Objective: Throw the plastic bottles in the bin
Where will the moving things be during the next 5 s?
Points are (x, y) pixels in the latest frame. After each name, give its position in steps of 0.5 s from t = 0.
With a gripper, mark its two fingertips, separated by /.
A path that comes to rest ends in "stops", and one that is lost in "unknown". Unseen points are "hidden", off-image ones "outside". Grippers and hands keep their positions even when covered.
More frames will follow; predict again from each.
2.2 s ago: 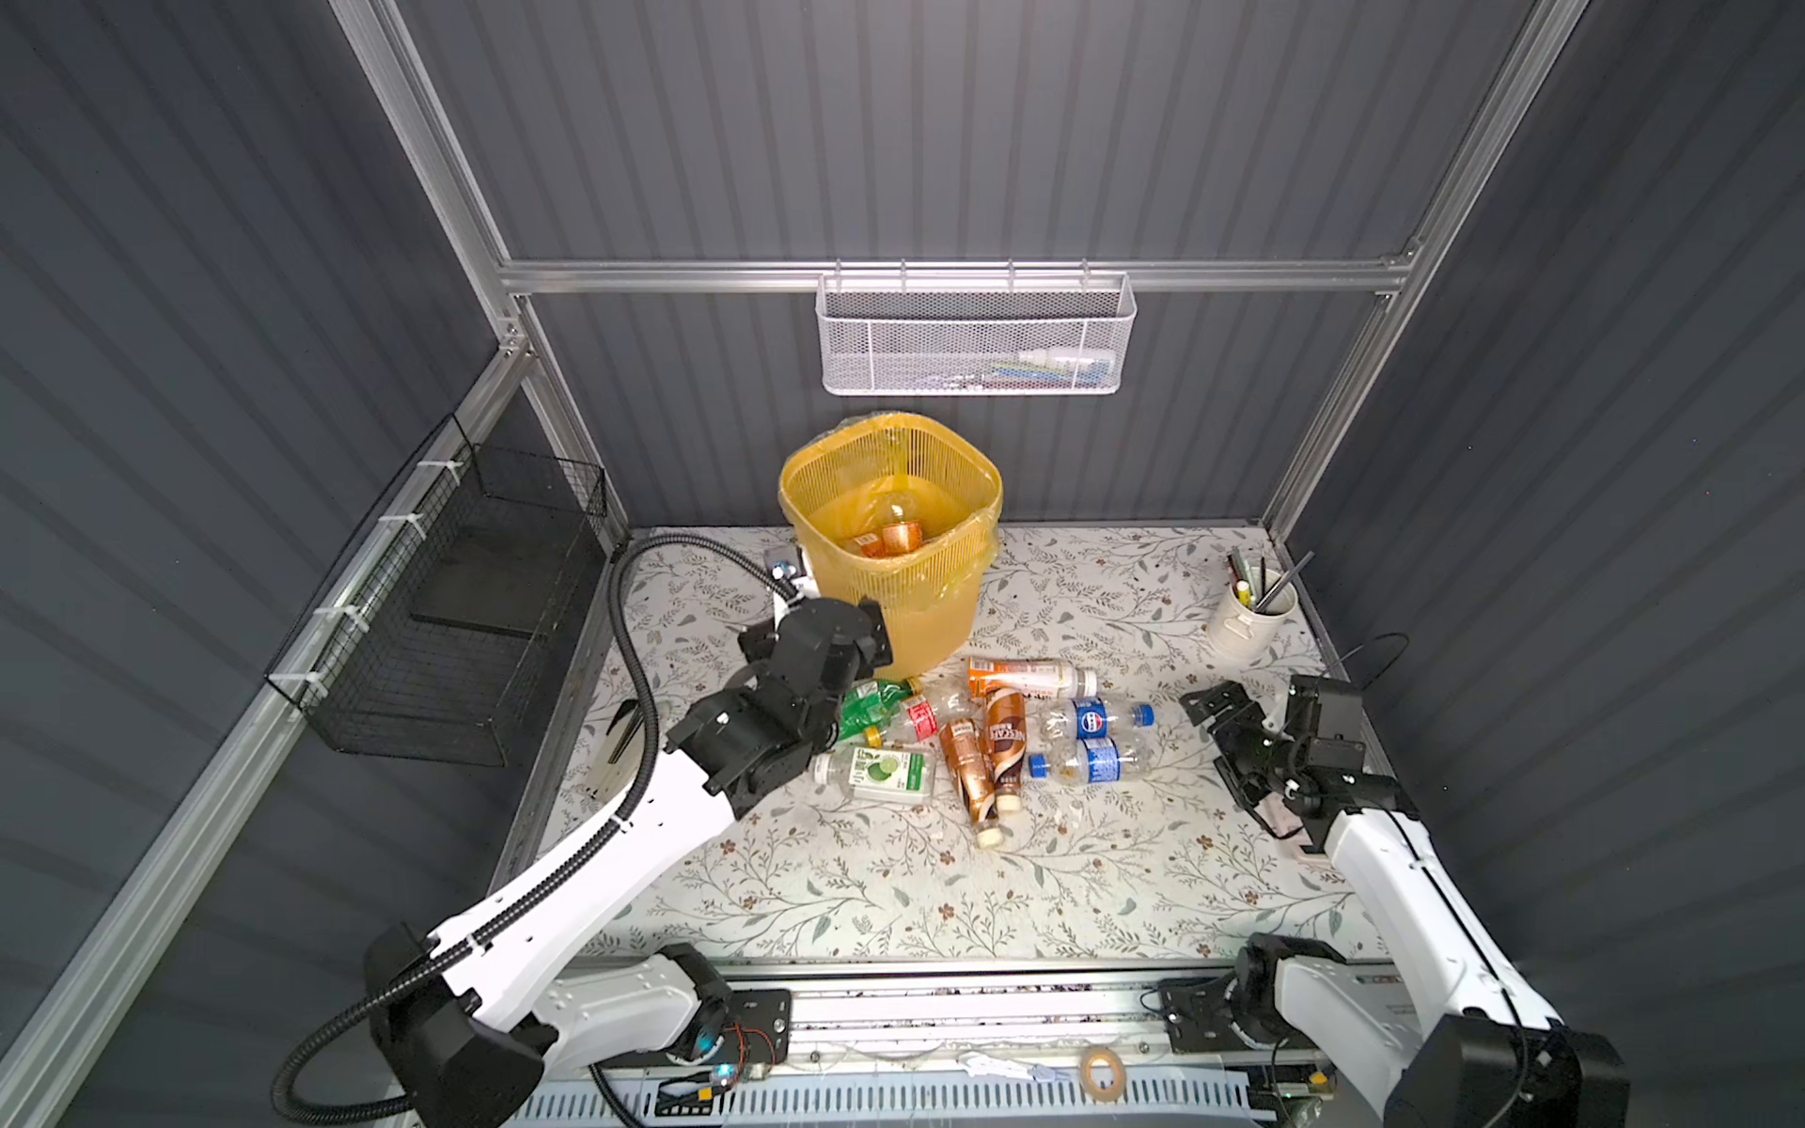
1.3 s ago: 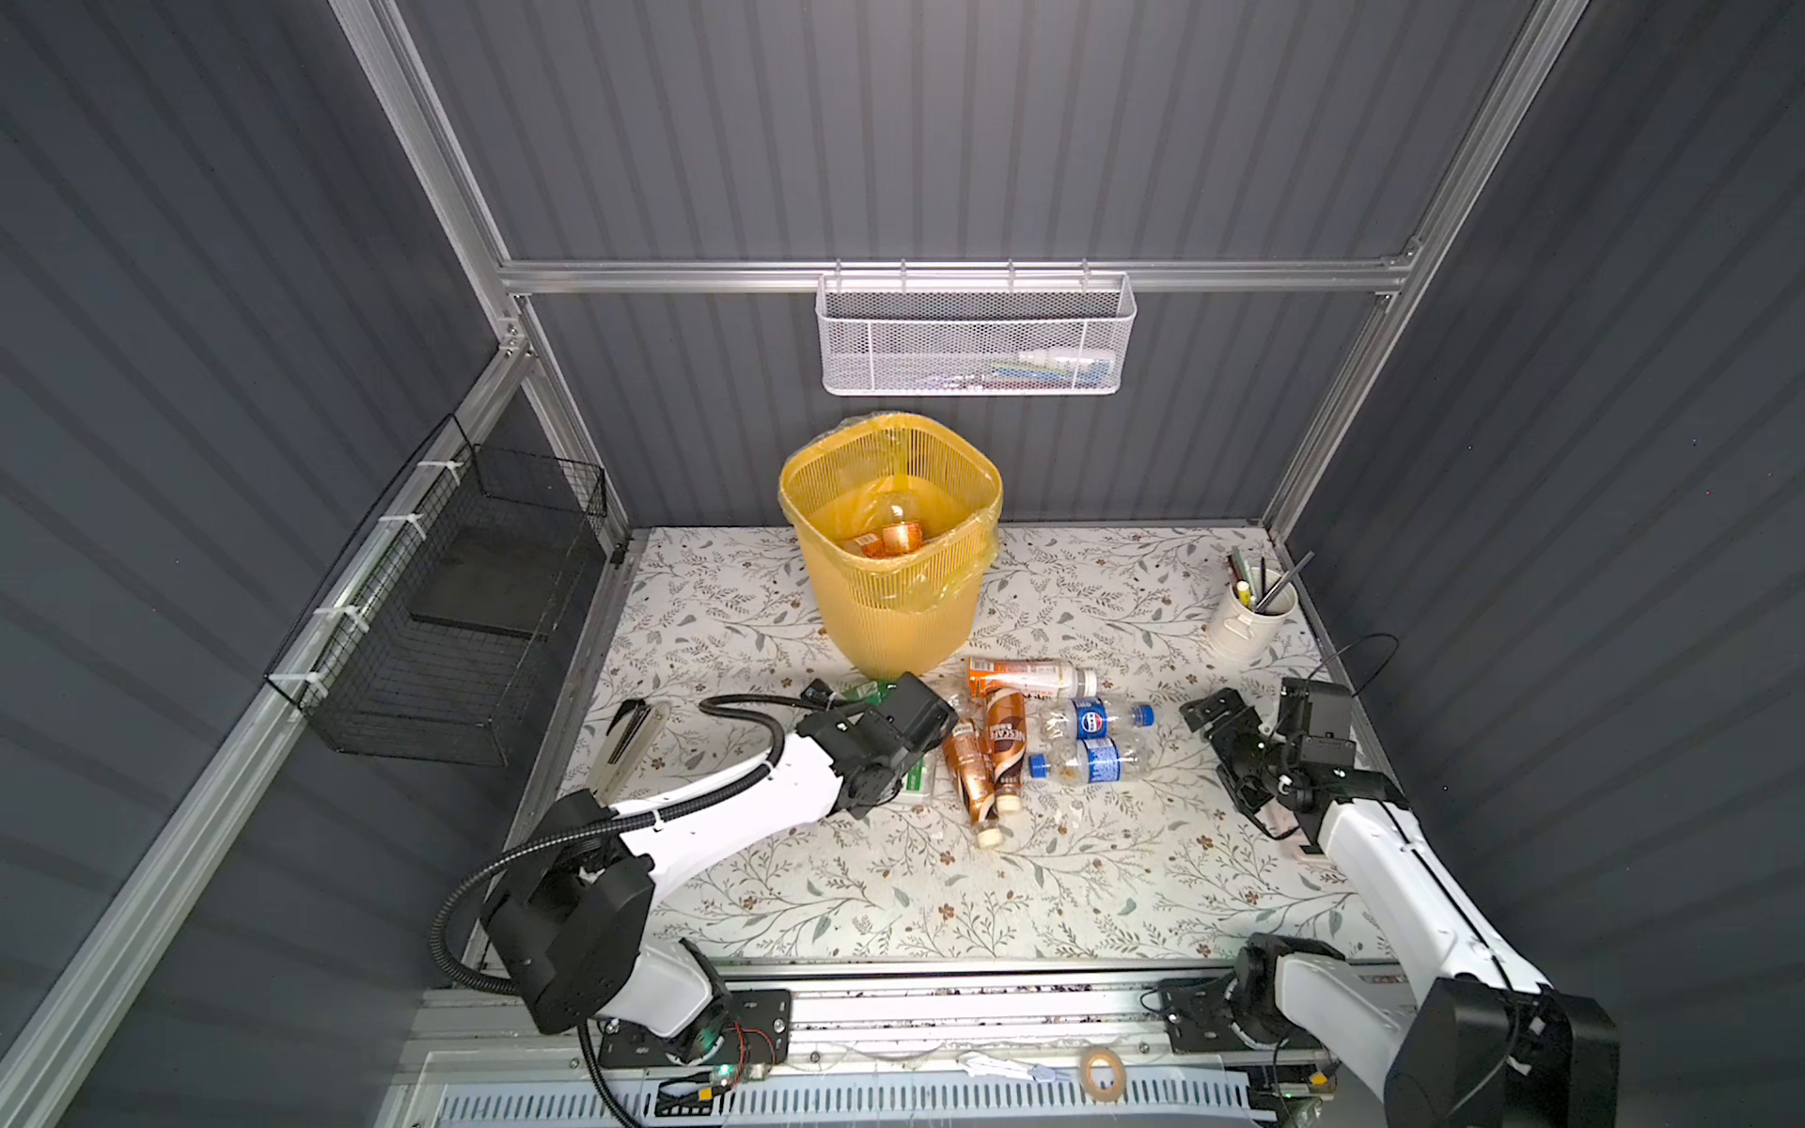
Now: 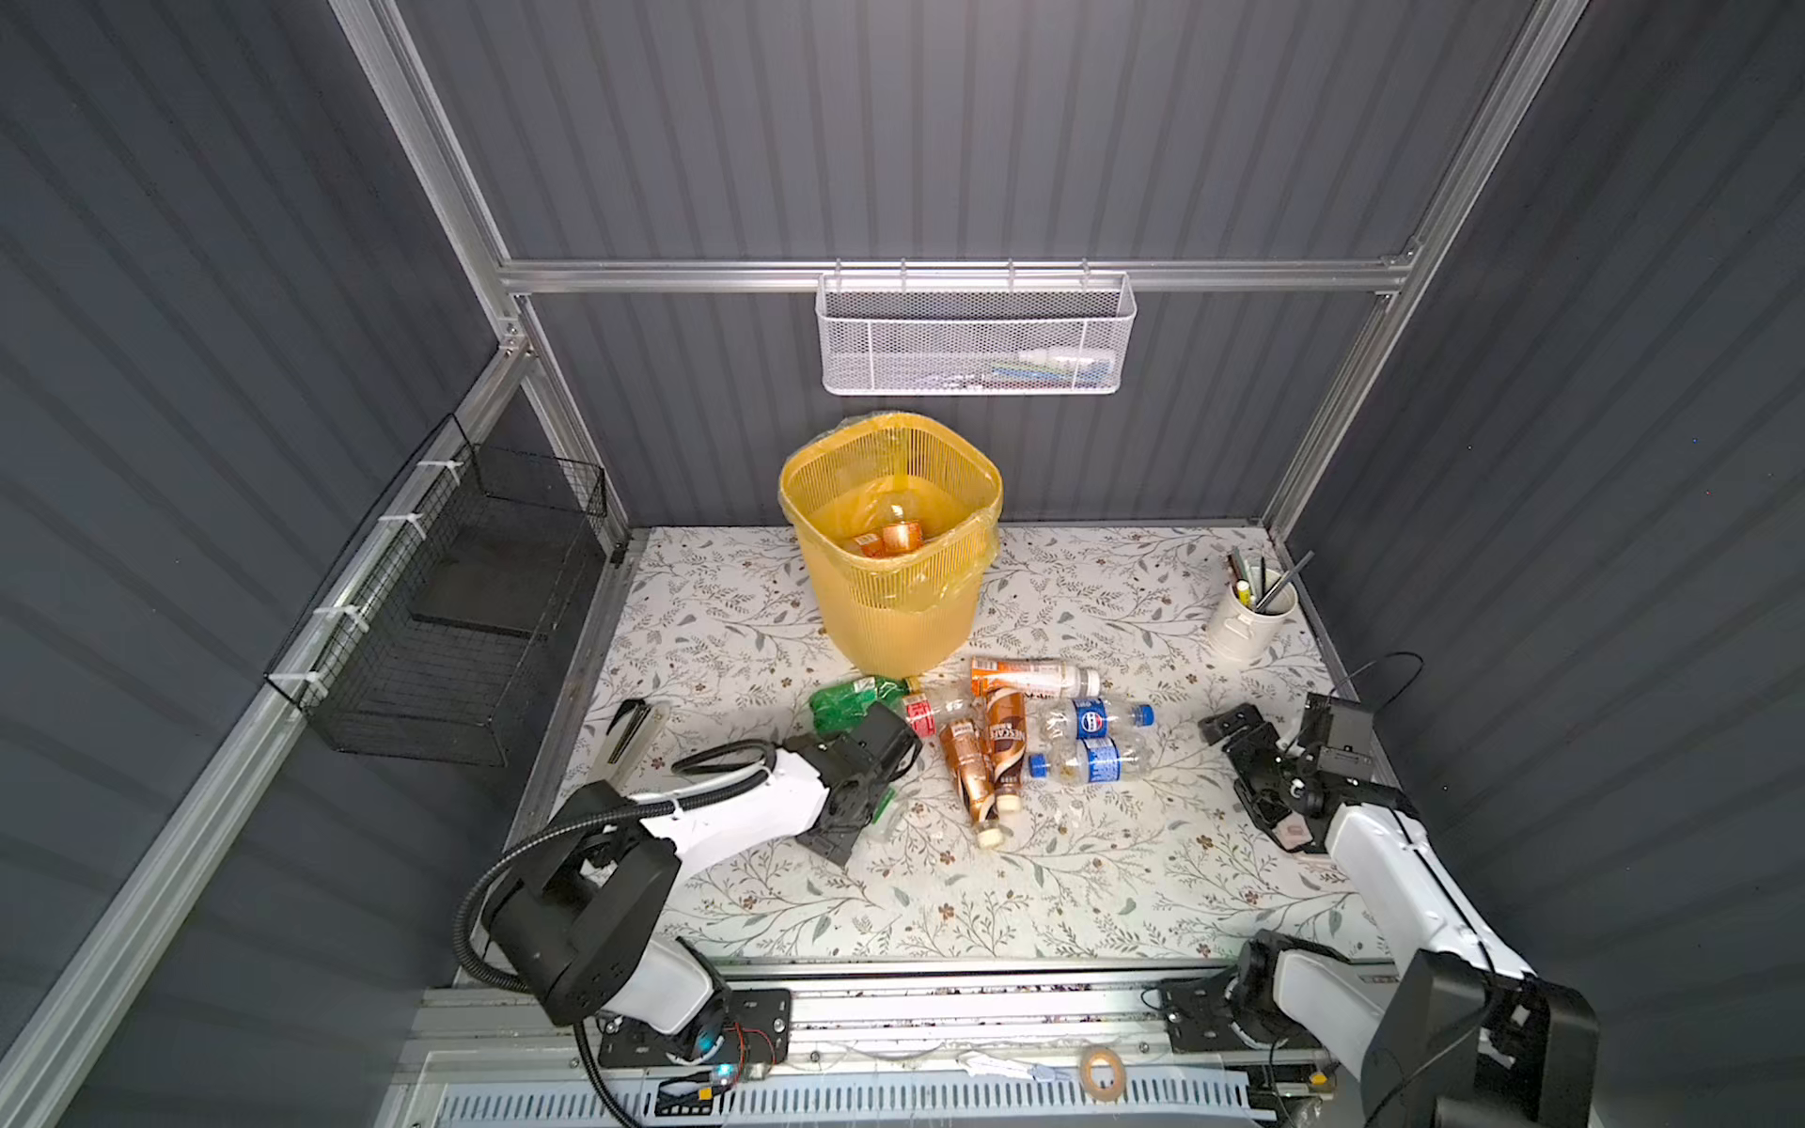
white and green label tea bottle: (866, 807) (840, 829) hidden (823, 395) (888, 444) (914, 513) stops
blue label water bottle: (1089, 761) (1089, 761) (1089, 761) (1089, 761) (1089, 761) (1089, 761) (1089, 761) (1093, 768) (1111, 763) (1140, 663) (1154, 505)
robot's left gripper: (836, 836)/(869, 773) (805, 848)/(838, 790) (789, 787)/(819, 747) (779, 504)/(830, 481) (832, 486)/(909, 470) (804, 546)/(887, 539) (767, 605)/(850, 589) (727, 627)/(812, 602) (712, 635)/(798, 608) (696, 681)/(776, 645) (707, 731)/(778, 696)
robot's right gripper: (1207, 721)/(1240, 779) (1207, 721)/(1239, 779) (1207, 721)/(1239, 779) (1205, 706)/(1234, 763) (1208, 697)/(1236, 752) (1173, 710)/(1203, 769) (1125, 736)/(1154, 799) (1097, 741)/(1123, 795) (1109, 753)/(1124, 789) (1162, 661)/(1177, 692) (1062, 428)/(1078, 449)

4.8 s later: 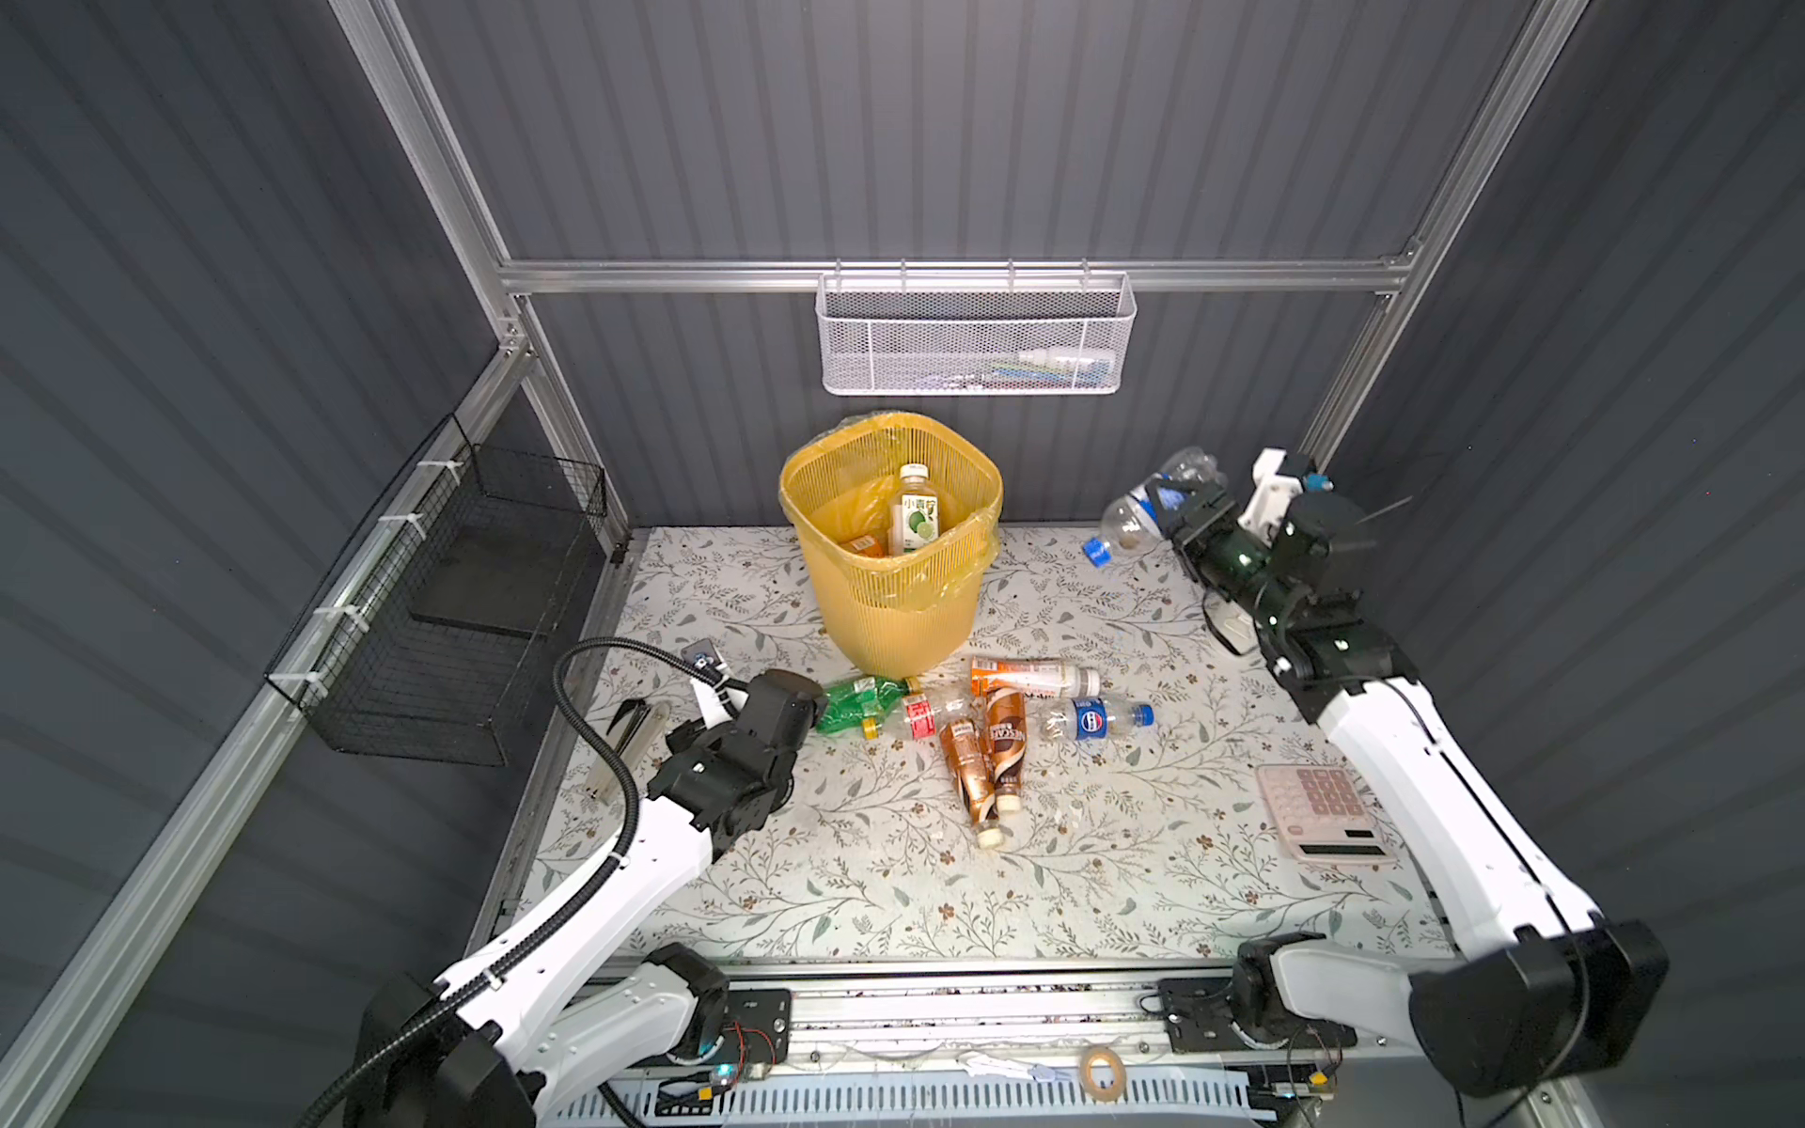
blue label water bottle: (1091, 719) (1091, 719) (1091, 719) (1091, 719) (1091, 719) (1091, 719) (1114, 725) (1161, 606) (1018, 467) (889, 487) (871, 499)
robot's left gripper: (696, 723)/(769, 686) (719, 738)/(790, 705) (733, 726)/(804, 696) (759, 720)/(828, 692) (764, 720)/(833, 693) (761, 725)/(830, 698) (755, 729)/(824, 700) (746, 743)/(814, 711) (744, 754)/(810, 719) (743, 753)/(810, 718) (782, 750)/(848, 720)
robot's right gripper: (1145, 489)/(1160, 513) (937, 423)/(978, 448) (1032, 459)/(1082, 485) (1109, 636)/(1151, 685) (1084, 678)/(1116, 732) (1082, 695)/(1106, 743) (1104, 715)/(1124, 755) (1140, 643)/(1157, 670) (1032, 430)/(1052, 448) (1002, 449)/(1049, 469) (1066, 599)/(1112, 627)

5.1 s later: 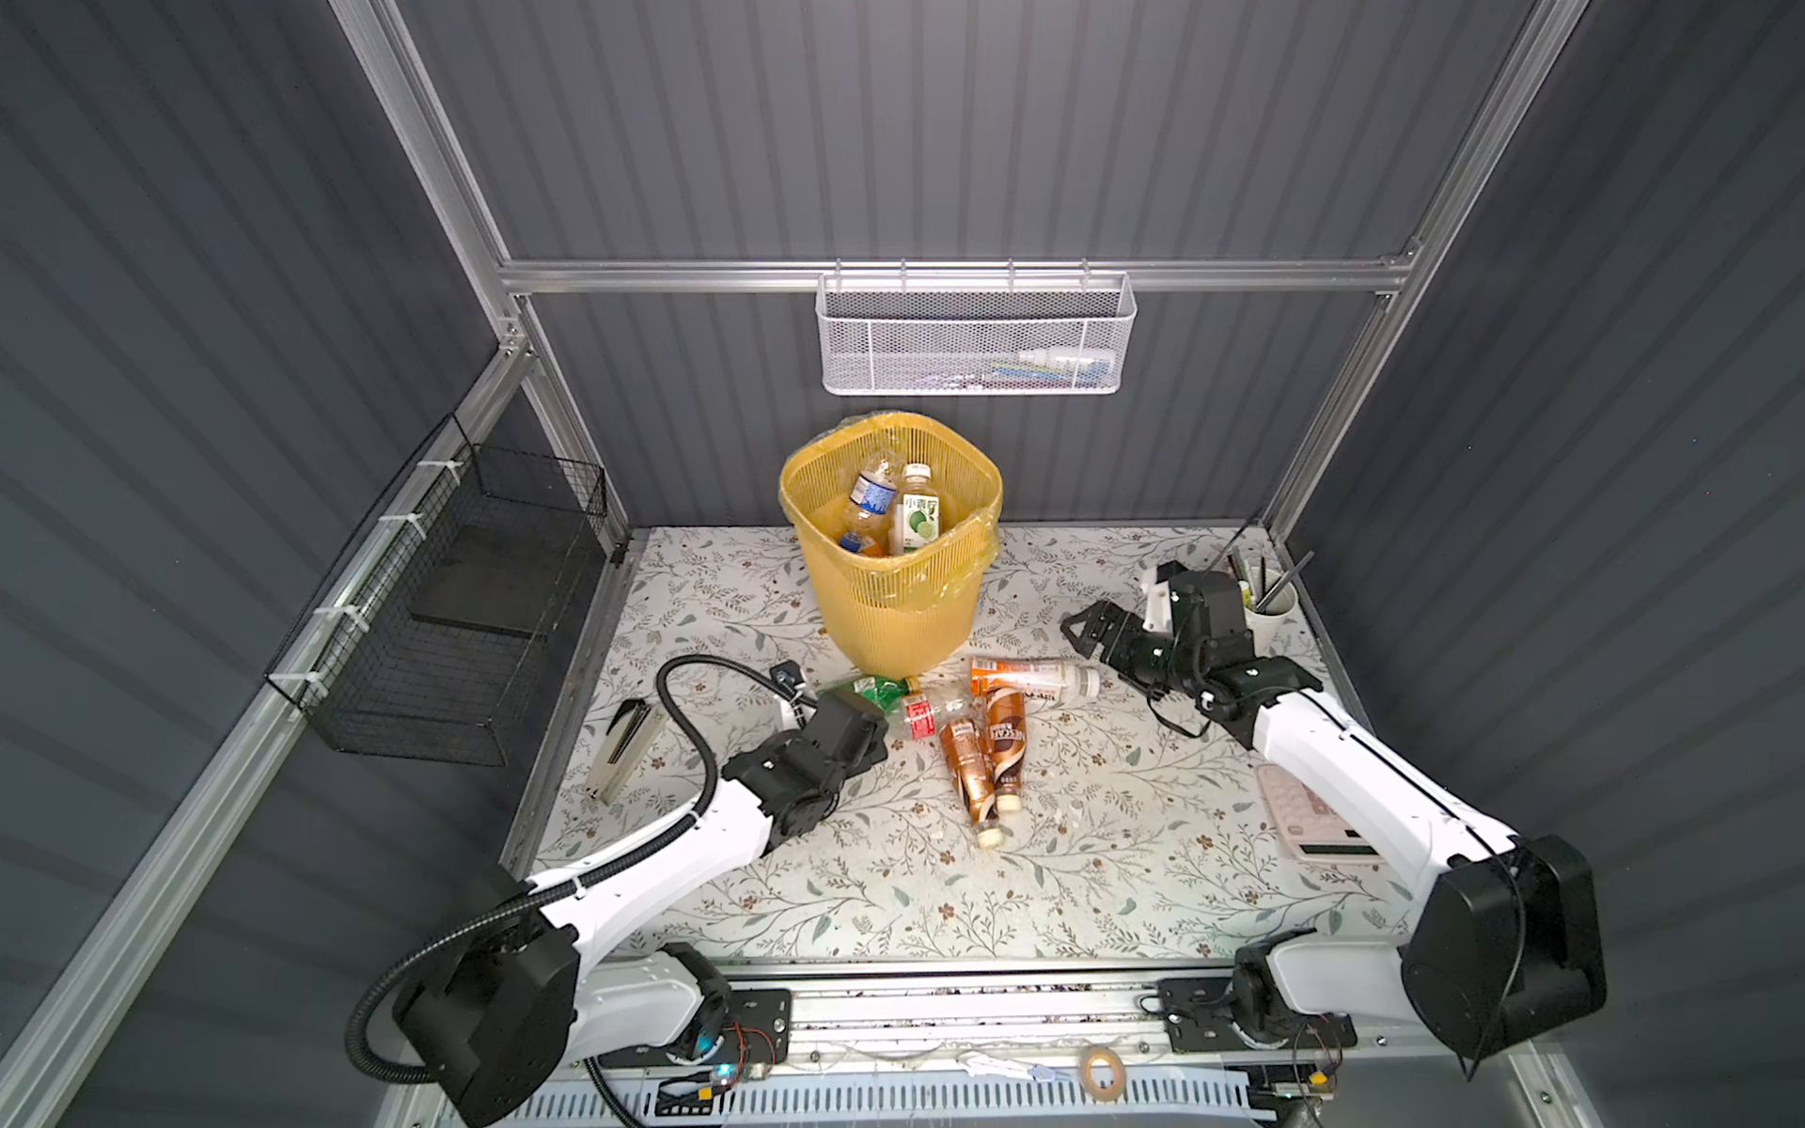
brown coffee bottle: (1007, 750) (1007, 750) (1009, 751) (1014, 755) (1078, 676) (1025, 453) (888, 513) (869, 527) (869, 527) (869, 527) hidden
brown coffee bottle: (970, 775) (970, 775) (970, 775) (970, 775) (977, 778) (976, 778) (976, 778) (976, 778) (976, 778) (976, 778) (939, 633)
robot's left gripper: (795, 749)/(862, 722) (807, 750)/(875, 724) (805, 752)/(872, 726) (803, 755)/(870, 728) (799, 756)/(866, 729) (809, 762)/(876, 737) (819, 761)/(888, 741) (901, 748)/(973, 745) (942, 759)/(1006, 760) (959, 770)/(997, 773) (966, 682)/(1006, 692)
robot's right gripper: (1063, 624)/(1108, 653) (1002, 712)/(1047, 732) (984, 718)/(1026, 732) (990, 732)/(1022, 739) (1047, 663)/(1077, 673) (1030, 414)/(1053, 426) (965, 447)/(1013, 468) (1096, 549)/(1146, 571) (1142, 658)/(1189, 690) (1154, 662)/(1199, 697) (1164, 676)/(1208, 713)

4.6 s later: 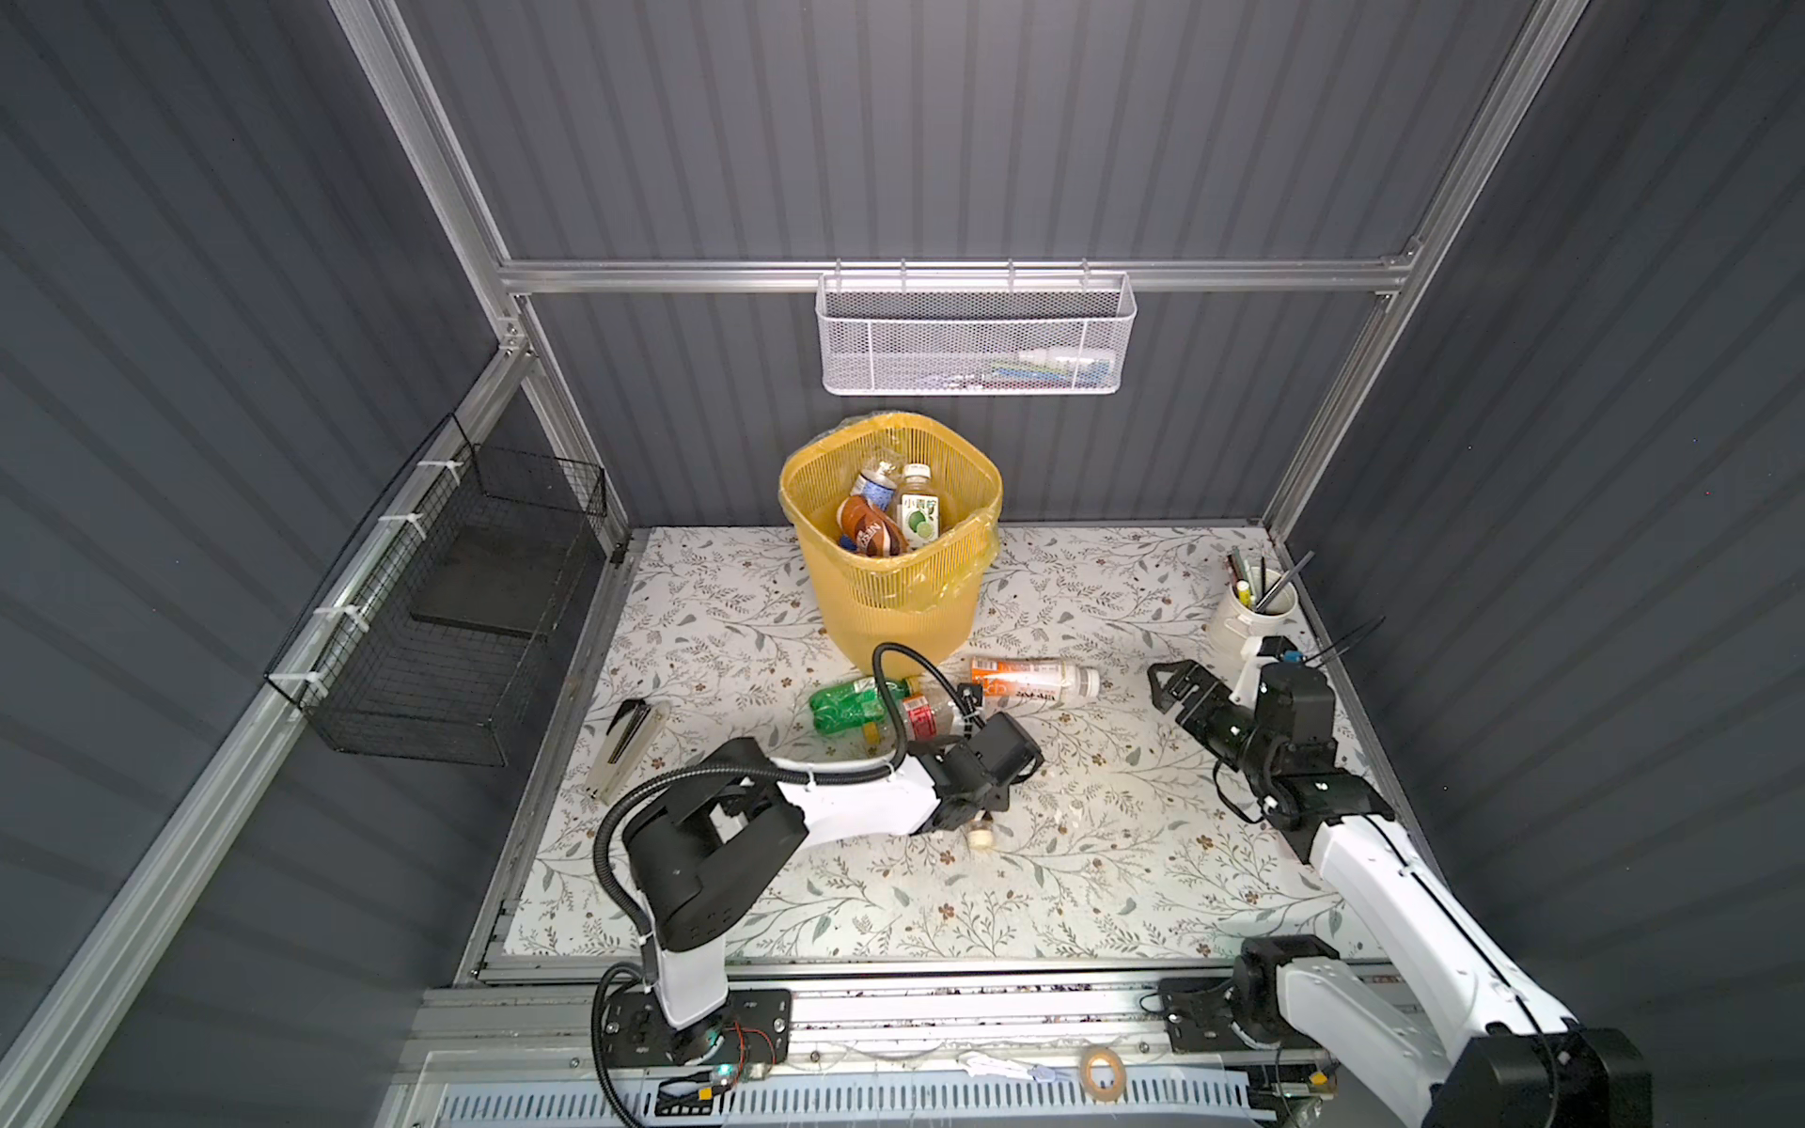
brown coffee bottle: (976, 778) (933, 611) (908, 484) (942, 514) stops
orange and white bottle: (1029, 680) (1029, 680) (1029, 680) (1029, 680) (1029, 680) (1029, 680) (1029, 680) (1029, 680) (1035, 682) (1076, 690) (1110, 577)
robot's left gripper: (959, 770)/(996, 772) (958, 661)/(999, 672) (861, 444)/(908, 452) (825, 476)/(908, 492) (807, 605)/(889, 619) (800, 673)/(878, 679) (814, 694)/(888, 704) (801, 703)/(876, 710) (798, 707)/(873, 714) (791, 712)/(866, 717) (789, 723)/(863, 724)
robot's right gripper: (1154, 668)/(1199, 703) (1164, 676)/(1208, 714) (1163, 674)/(1204, 712) (1162, 673)/(1203, 712) (1135, 683)/(1172, 725) (1081, 671)/(1115, 717) (1048, 650)/(1073, 706) (1030, 653)/(1050, 711) (1046, 659)/(1062, 706) (1094, 667)/(1106, 706) (1122, 551)/(1134, 583)

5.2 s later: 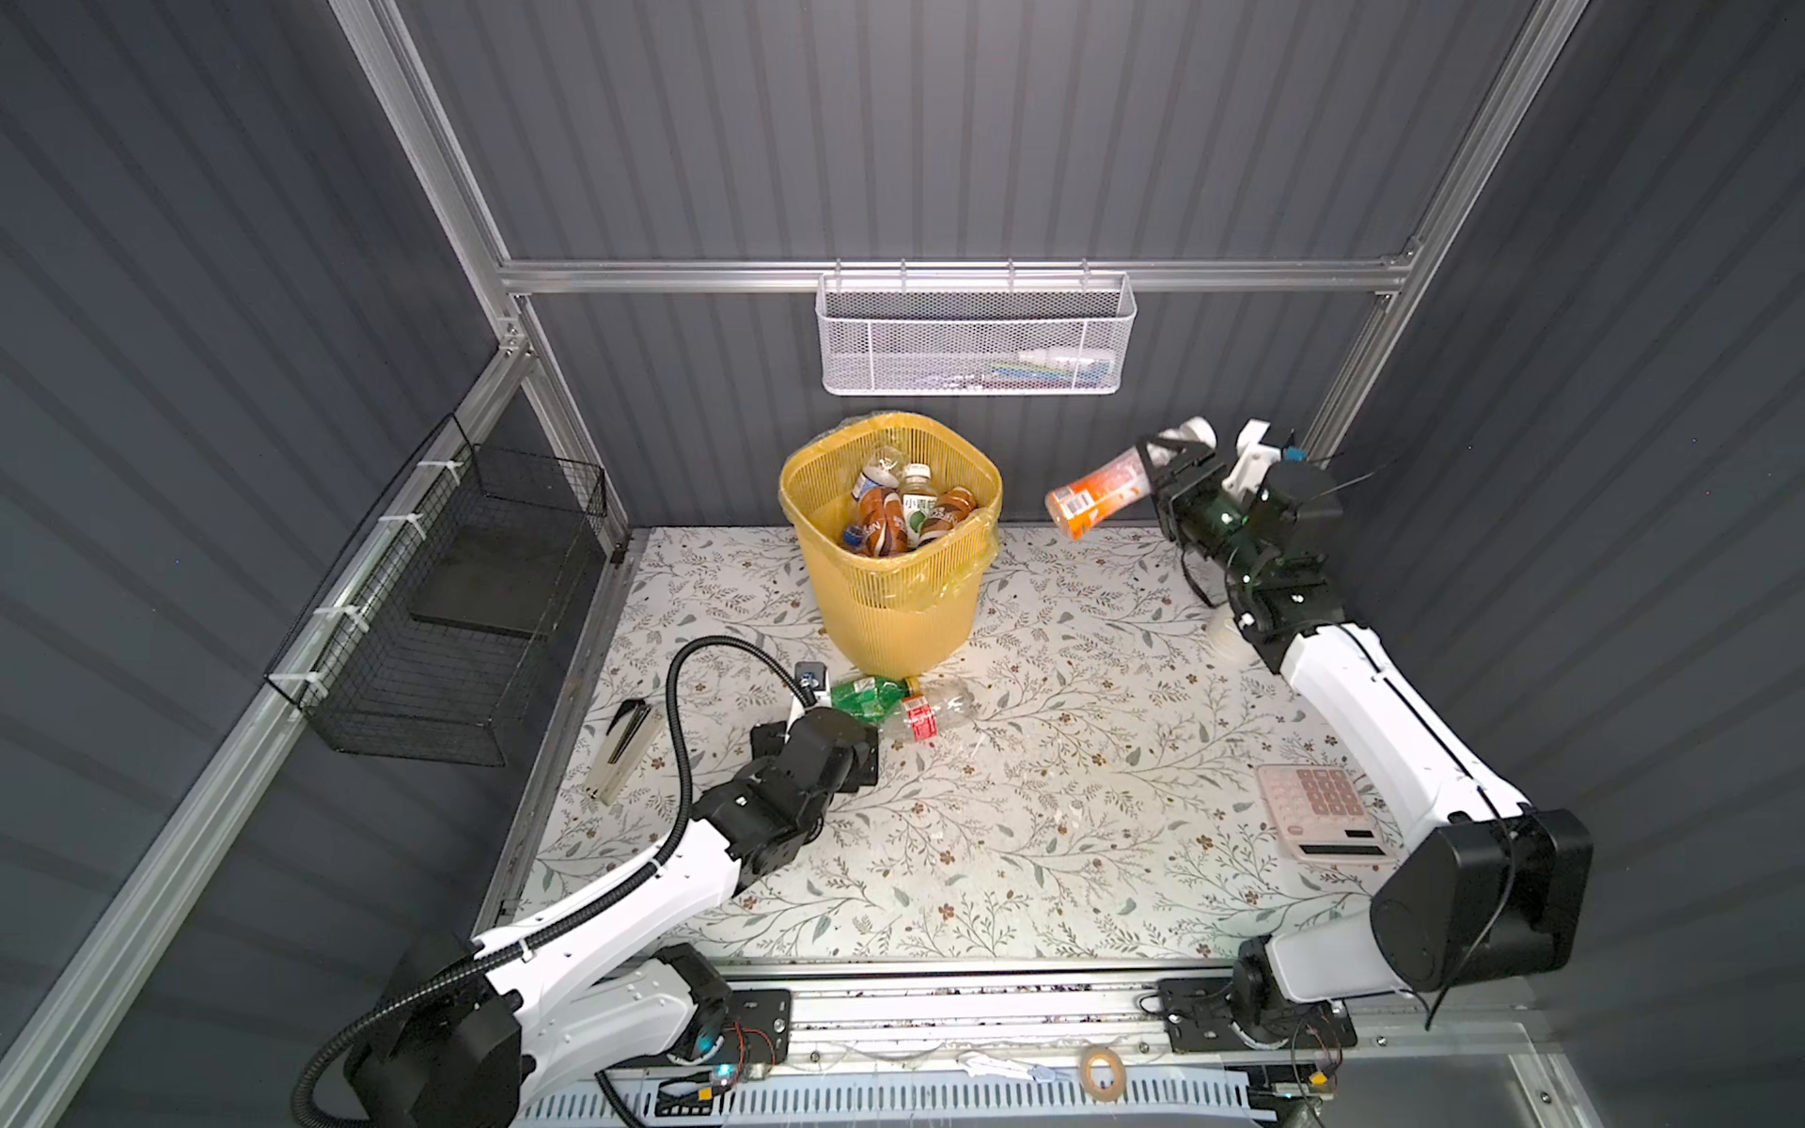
orange and white bottle: (1125, 479) (877, 488) (861, 499) (852, 505) (852, 505) (852, 505) (852, 505) hidden hidden (852, 505) (852, 505)
clear bottle with red label: (922, 716) (922, 716) hidden hidden hidden (942, 756) (951, 666) (934, 549) hidden (908, 516) (908, 516)
robot's left gripper: (789, 726)/(864, 728) (804, 736)/(876, 739) (850, 717)/(922, 733) (911, 687)/(974, 720) (925, 695)/(972, 739) (934, 727)/(965, 757) (948, 664)/(983, 687) (891, 422)/(942, 438) (869, 446)/(948, 471) (787, 554)/(868, 565) (782, 668)/(852, 689)
robot's right gripper: (1135, 445)/(1144, 474) (923, 395)/(956, 422) (1062, 440)/(1102, 463) (1137, 602)/(1178, 636) (1154, 638)/(1197, 667) (1167, 646)/(1205, 680) stops

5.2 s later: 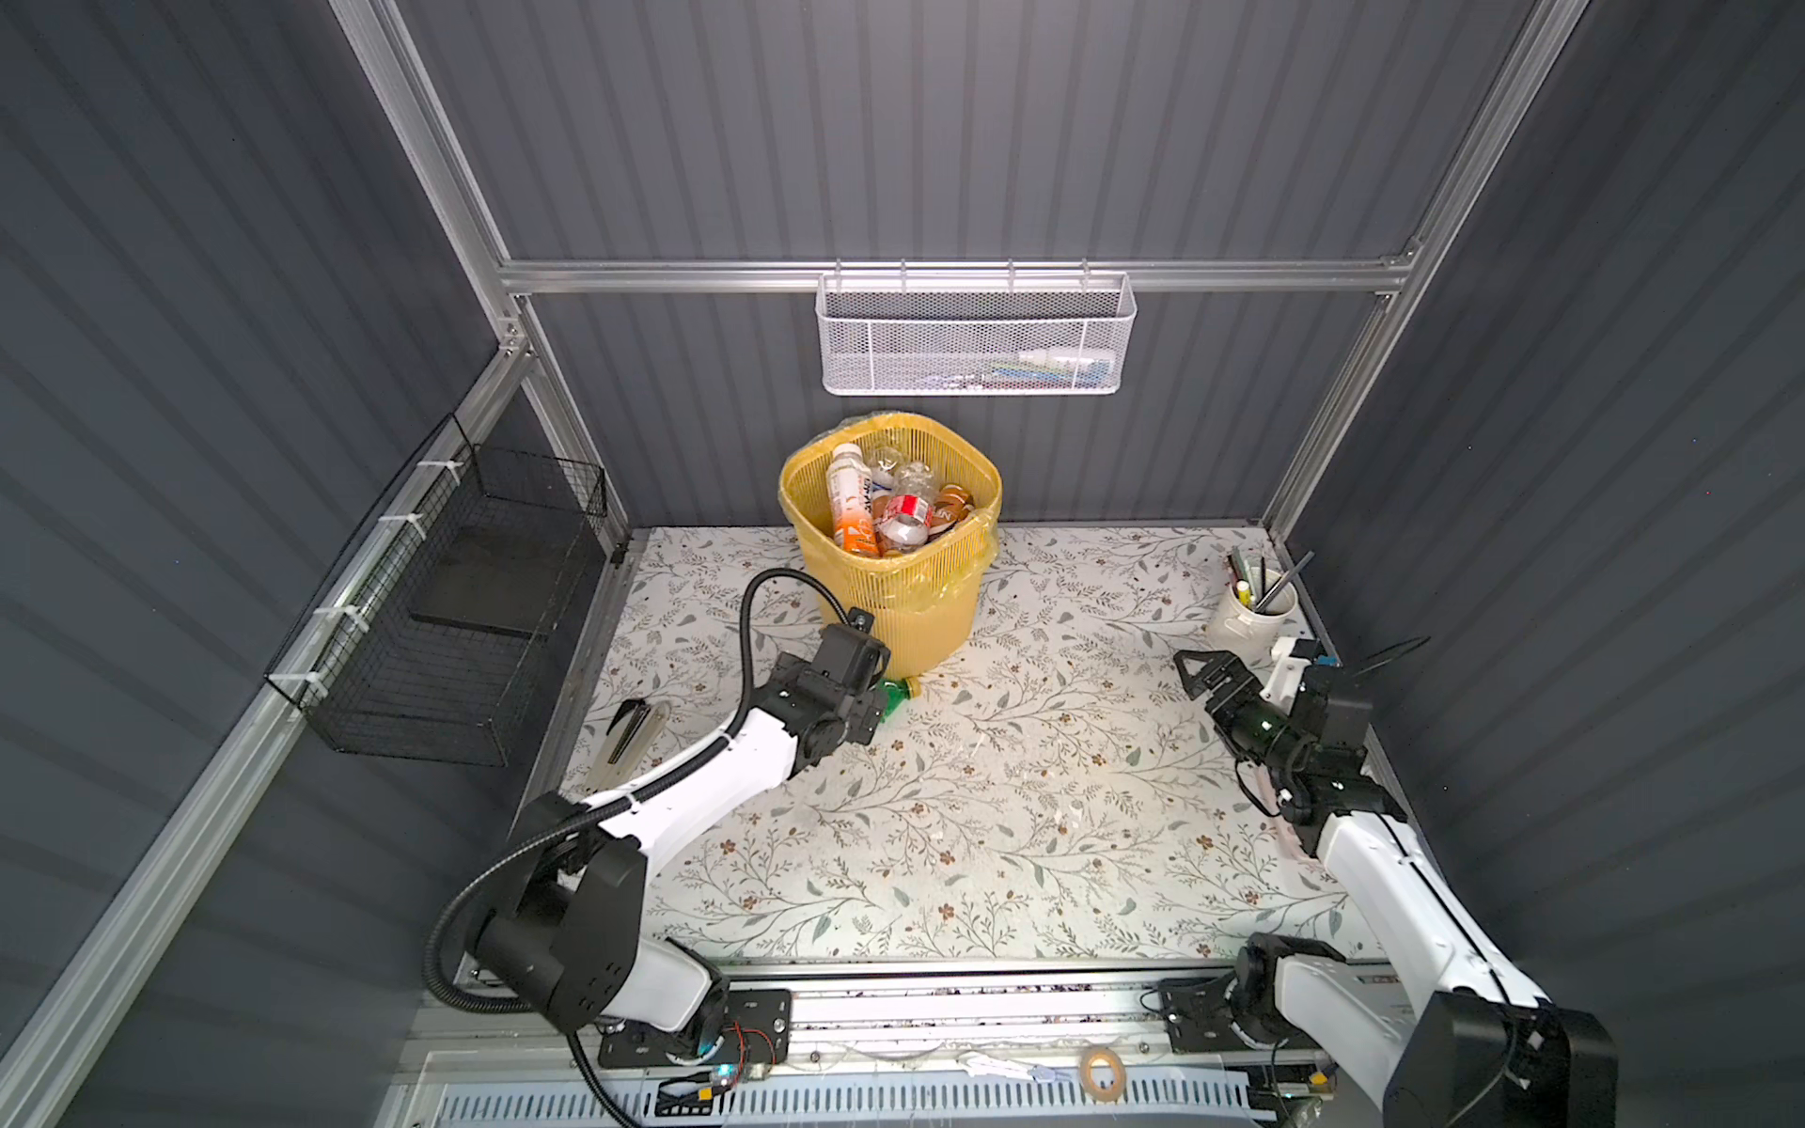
green soda bottle: (860, 702) (860, 702) hidden hidden (896, 751) (905, 726) (888, 634) (857, 546) (888, 501) stops
robot's left gripper: (794, 674)/(860, 700) (818, 679)/(874, 715) (840, 691)/(889, 730) (871, 721)/(908, 752) (865, 719)/(916, 757) (892, 728)/(920, 751) (868, 629)/(908, 651) (849, 473)/(897, 491) (842, 442)/(921, 461) (766, 492)/(854, 503) (709, 659)/(787, 660)
robot's right gripper: (1180, 656)/(1212, 696) (1181, 660)/(1213, 702) (1182, 660)/(1213, 702) (1184, 664)/(1215, 707) (1187, 665)/(1217, 708) (1193, 666)/(1223, 710) (1194, 666)/(1222, 711) (1194, 662)/(1220, 708) (1199, 661)/(1225, 705) (1197, 666)/(1230, 707) (1212, 669)/(1274, 686)

